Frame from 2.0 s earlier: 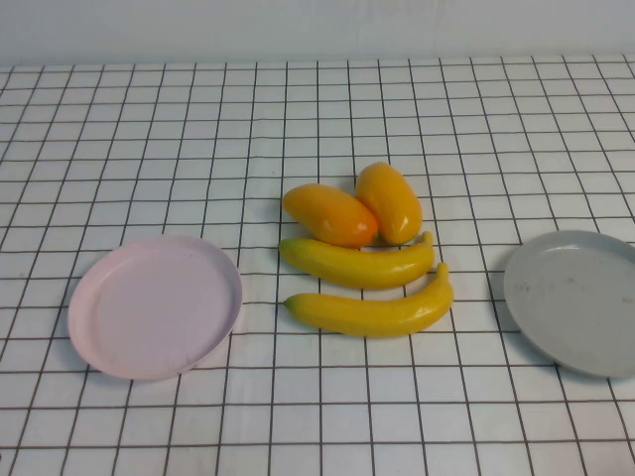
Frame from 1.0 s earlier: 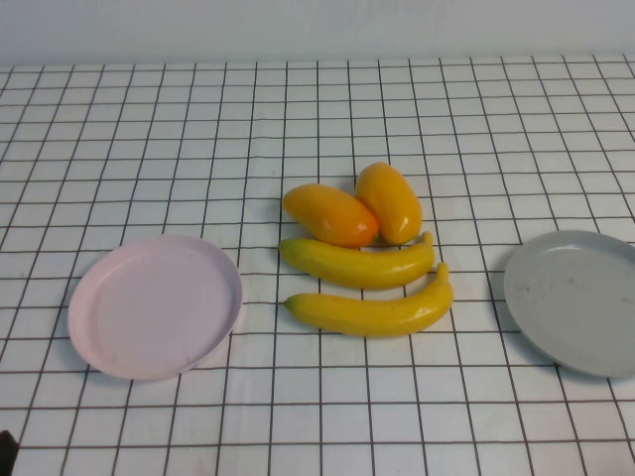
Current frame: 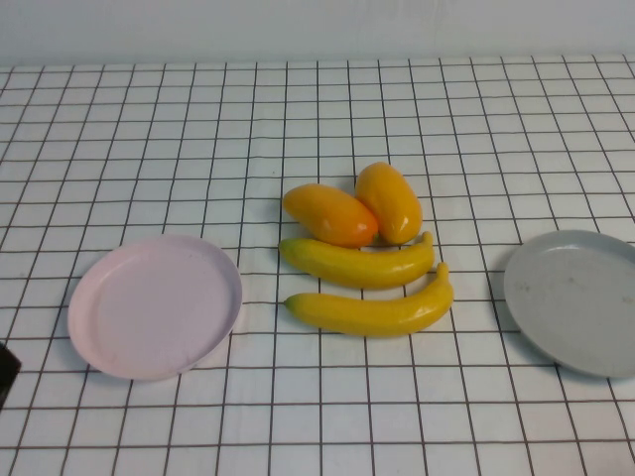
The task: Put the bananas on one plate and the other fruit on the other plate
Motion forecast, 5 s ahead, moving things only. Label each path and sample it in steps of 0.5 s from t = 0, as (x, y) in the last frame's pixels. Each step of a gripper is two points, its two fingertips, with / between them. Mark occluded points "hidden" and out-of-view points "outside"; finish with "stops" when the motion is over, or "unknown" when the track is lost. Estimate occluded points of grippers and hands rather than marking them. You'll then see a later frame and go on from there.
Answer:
orange mango with green tip: (330, 215) (330, 215) (330, 215) (330, 215) (330, 215) (330, 215) (330, 215) (332, 215) (336, 216) (346, 223) (351, 224)
robot's left gripper: outside (90, 297)/(90, 297) (229, 254)/(229, 254) (288, 219)/(311, 240) (306, 188)/(357, 209) (286, 204)/(341, 210) (295, 181)/(329, 219) (325, 164)/(319, 215) (331, 188)/(316, 236) (344, 201)/(331, 248) (341, 204)/(334, 247)

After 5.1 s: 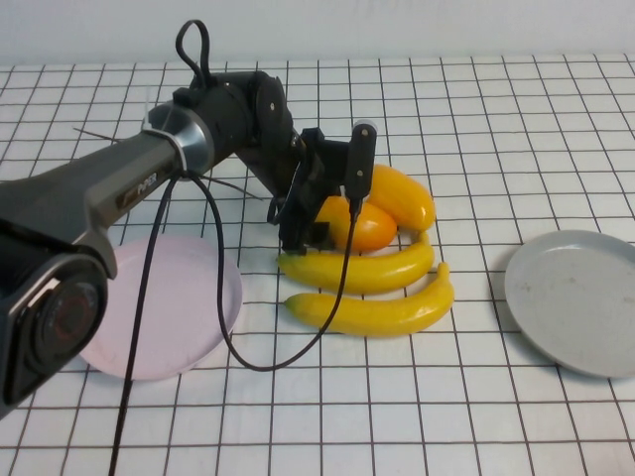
orange mango with green tip: (352, 223) (282, 242) (212, 260) (142, 279) (144, 298) (167, 305) (171, 305) (176, 304) stops
robot's left gripper: (339, 204)/(333, 243) (291, 169)/(298, 211) (137, 239)/(174, 275) (112, 297)/(157, 311) (114, 320)/(162, 332) (107, 259)/(169, 272) (190, 98)/(254, 89) (323, 142)/(372, 166) (385, 172)/(385, 227) (398, 166)/(397, 221) (392, 178)/(392, 232)

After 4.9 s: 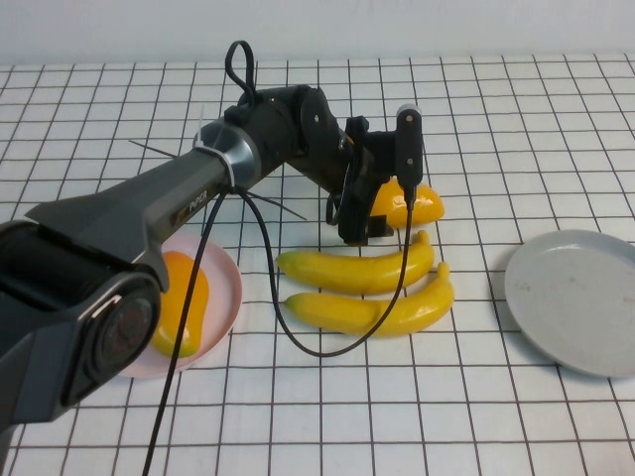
yellow-orange mango: (399, 202) (399, 201) (390, 153) (205, 182) (111, 272) (109, 301) stops
robot's left gripper: (393, 179)/(392, 233) (389, 182)/(393, 230) (386, 141)/(393, 187) (174, 146)/(222, 173) (72, 276)/(130, 281) (73, 287)/(141, 288) (100, 220)/(111, 220) (3, 266)/(3, 266) outside outside outside

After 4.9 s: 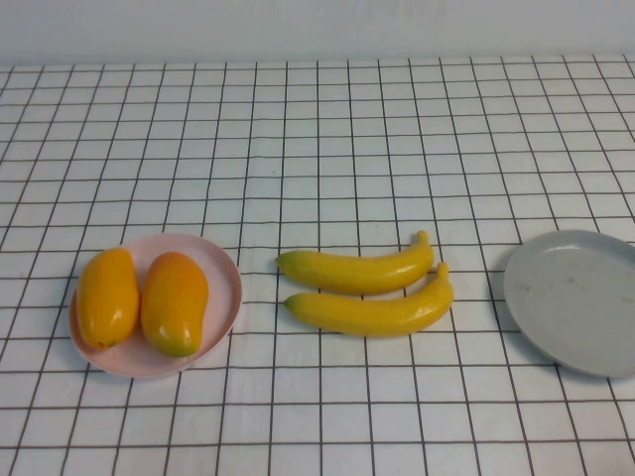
yellow banana: (373, 310) (373, 310) (373, 310) (373, 310) (373, 310) (373, 310) (373, 310) (373, 310) (376, 303) (521, 279) (601, 270)
robot's right gripper: outside outside outside outside outside (527, 336)/(548, 274) (402, 329)/(400, 270) (377, 346)/(375, 297) (371, 334)/(374, 303) (527, 248)/(558, 238) (559, 276)/(601, 270)

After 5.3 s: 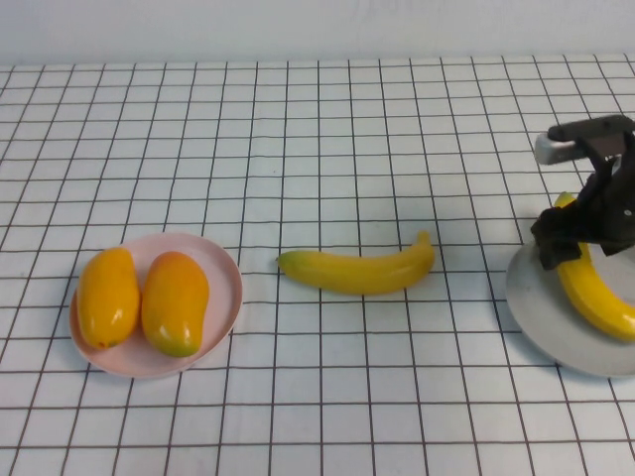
yellow banana: (359, 270) (359, 270) (360, 270) (362, 268) (480, 233) (546, 314) (569, 310) (568, 311) (563, 307) stops
robot's right gripper: (547, 265)/(599, 256) (371, 255)/(389, 205) (348, 302)/(352, 251) (356, 293)/(360, 264) (443, 241)/(470, 226) (508, 308)/(540, 304) (530, 303)/(563, 300) (530, 302)/(573, 299) (588, 178)/(589, 178) outside outside

